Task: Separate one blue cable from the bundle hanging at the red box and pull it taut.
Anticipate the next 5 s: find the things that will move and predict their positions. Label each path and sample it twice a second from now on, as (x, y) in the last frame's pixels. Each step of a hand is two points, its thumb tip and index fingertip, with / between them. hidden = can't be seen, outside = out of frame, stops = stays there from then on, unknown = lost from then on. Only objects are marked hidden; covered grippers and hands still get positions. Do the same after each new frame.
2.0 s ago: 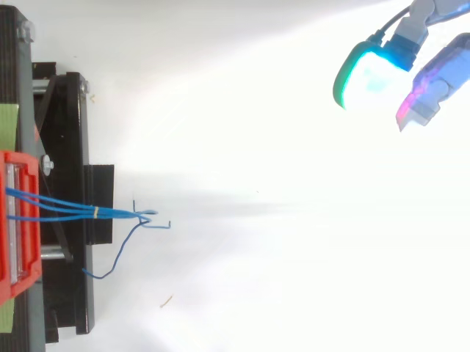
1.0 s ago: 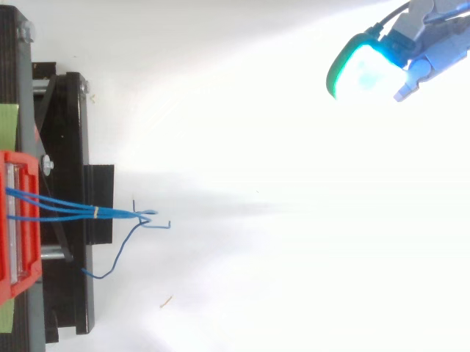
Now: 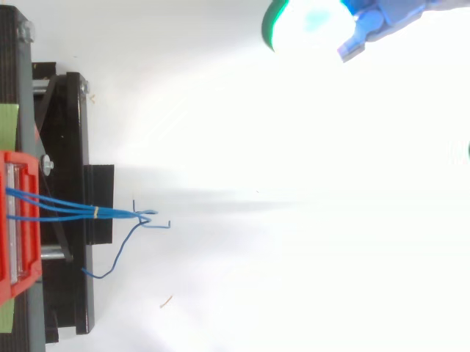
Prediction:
robot hand with glowing fingertips: (468, 155)/(286, 59) (394, 156)/(254, 70) (326, 167)/(213, 91) (277, 178)/(175, 114) (251, 185)/(149, 135) (221, 203)/(124, 163) (196, 219)/(105, 189) (178, 234)/(92, 213) (170, 246)/(88, 234) (165, 250)/(89, 237) (158, 255)/(92, 244)

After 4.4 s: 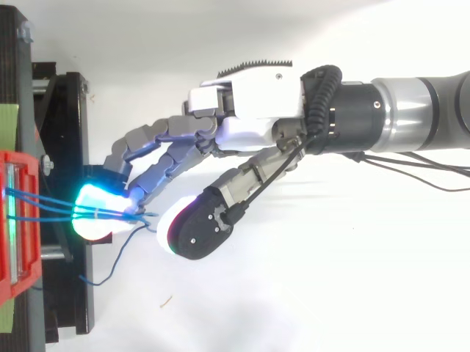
blue cable: (90, 209) (91, 213) (93, 217) (95, 221) (99, 224) (104, 222) (110, 222) (115, 222) (120, 221) (126, 218) (132, 213)
blue cable bundle: (93, 224) (95, 228) (96, 232) (98, 235) (103, 238) (109, 235) (116, 234) (123, 234) (129, 231) (136, 229) (142, 224)
robot hand with glowing fingertips: (166, 249)/(88, 235) (159, 254)/(91, 242) (153, 260)/(94, 249) (147, 264)/(95, 255) (151, 268)/(102, 260) (154, 261)/(113, 258) (157, 257)/(125, 259) (161, 254)/(136, 260) (169, 254)/(146, 259) (179, 262)/(159, 259) (173, 256)/(166, 256)

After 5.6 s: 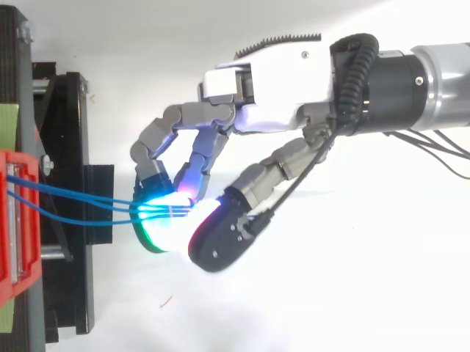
blue cable: (136, 204) (137, 200) (134, 198) (134, 198) (134, 190) (130, 174) (120, 179) (117, 179) (120, 167) (120, 183) (126, 198)
blue cable bundle: (143, 216) (143, 213) (138, 210) (138, 209) (137, 200) (131, 187) (121, 196) (117, 197) (121, 183) (120, 197) (123, 215)
robot hand with glowing fingertips: (187, 255)/(170, 249) (162, 226)/(164, 242) (165, 230)/(159, 231) (170, 236)/(163, 230) (167, 229)/(164, 232) (156, 185)/(162, 215) (147, 190)/(148, 216) (146, 185)/(144, 210) (151, 169)/(147, 184) (153, 197)/(145, 200) (170, 224)/(158, 215)

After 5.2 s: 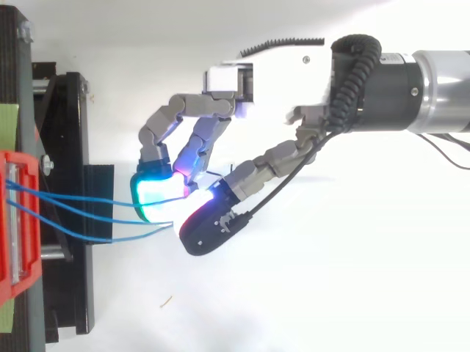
blue cable: (128, 205) (128, 201) (128, 197) (128, 196) (128, 193) (128, 194) (127, 199) (126, 200) (125, 202) (124, 203) (125, 194)
blue cable bundle: (125, 223) (122, 226) (118, 227) (116, 223) (114, 222) (103, 222) stops
robot hand with glowing fingertips: (177, 235)/(163, 221) (177, 234)/(165, 223) (164, 221)/(164, 222) (173, 229)/(164, 219) (176, 225)/(163, 216) (158, 194)/(157, 215) (155, 199)/(150, 220) (154, 204)/(149, 221) (154, 209)/(148, 222) (154, 215)/(148, 223) (156, 202)/(151, 215)

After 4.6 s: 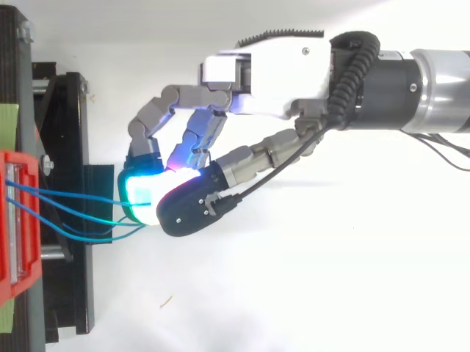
blue cable: (123, 203) (125, 192) (127, 180) (129, 170) (130, 165) (130, 166) (131, 171) (132, 176) (132, 178) stops
robot hand with glowing fingertips: (154, 216)/(148, 223) (156, 198)/(152, 213) (159, 181)/(156, 203) (161, 167)/(158, 191) (161, 161)/(158, 182) (161, 160)/(158, 181) (173, 161)/(169, 187) (183, 164)/(176, 191) (186, 167)/(175, 191) (189, 171)/(174, 191) (188, 174)/(176, 191)

